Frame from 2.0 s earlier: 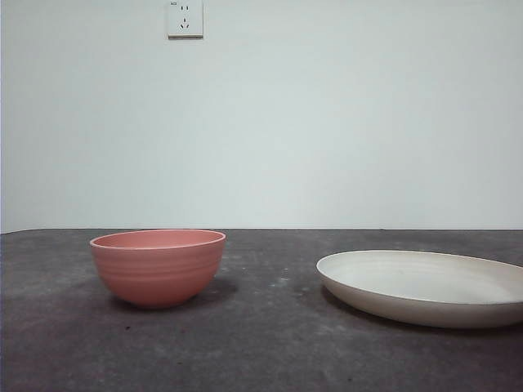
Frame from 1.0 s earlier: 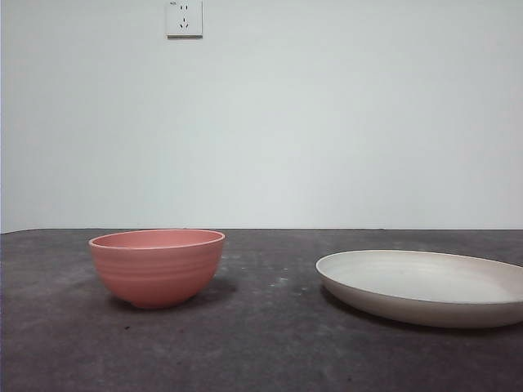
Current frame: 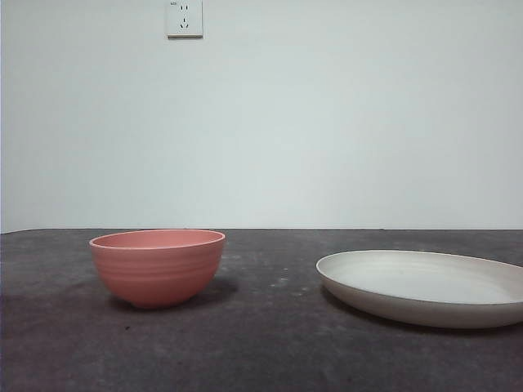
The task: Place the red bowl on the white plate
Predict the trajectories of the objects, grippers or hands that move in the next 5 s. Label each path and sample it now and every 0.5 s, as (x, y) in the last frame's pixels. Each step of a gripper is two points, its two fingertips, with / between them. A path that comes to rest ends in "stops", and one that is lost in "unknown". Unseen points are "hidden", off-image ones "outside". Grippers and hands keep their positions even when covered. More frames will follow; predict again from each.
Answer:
red bowl: (157, 267) (157, 267) (157, 267) (157, 267) (157, 267) (157, 267) (154, 266) (161, 248) (235, 200) (343, 199) (407, 253)
left gripper: outside outside (0, 88)/(19, 50) (41, 124)/(89, 87) (87, 194)/(136, 180) (88, 254)/(138, 244) (86, 256)/(122, 253) (111, 233)/(119, 235) (184, 185)/(191, 187) (286, 191)/(293, 192) (343, 245)/(351, 246)

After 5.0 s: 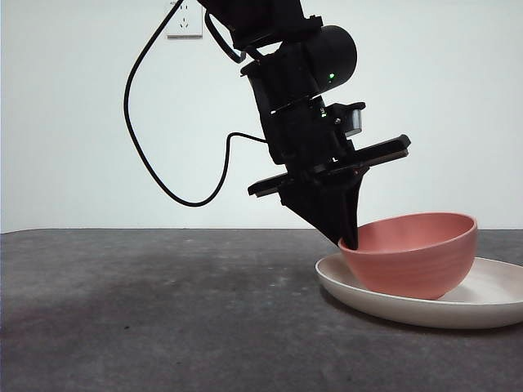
red bowl: (409, 256) (417, 262) (417, 262) (417, 262) (417, 262) (417, 262) (416, 262) (412, 262) (364, 228) (283, 228) (246, 255)
white plate: (429, 289) (429, 289) (429, 289) (429, 289) (429, 289) (429, 289) (428, 289) (424, 288) (376, 254) (295, 254) (256, 279)
left gripper: (346, 247)/(353, 248) (338, 225)/(377, 219) (315, 146)/(351, 135) (217, 39)/(250, 18) (117, 82)/(150, 55) (109, 97)/(142, 70) stops
right gripper: outside outside outside outside outside (515, 161)/(521, 176) (499, 242)/(521, 255) (505, 272)/(521, 277) (457, 249)/(470, 250) (377, 245)/(387, 246) (338, 266)/(350, 269)

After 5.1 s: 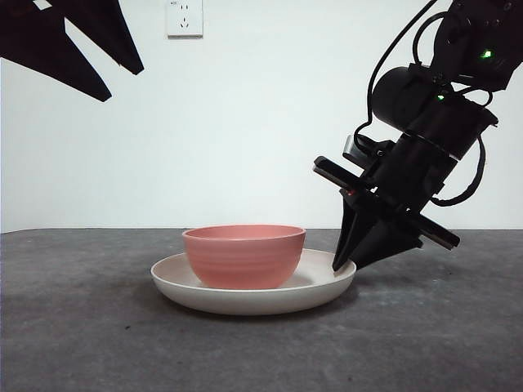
left gripper: (107, 99)/(140, 72) (107, 99)/(140, 72) (107, 99)/(140, 72) (102, 102)/(136, 75) (102, 102)/(134, 77) (113, 92)/(122, 86) (113, 92)/(122, 86) (101, 67)/(110, 60) (79, 25)/(87, 20) outside outside
right gripper: (336, 269)/(347, 272) (380, 179)/(413, 194) (488, 21)/(521, 44) outside outside outside outside outside outside outside outside

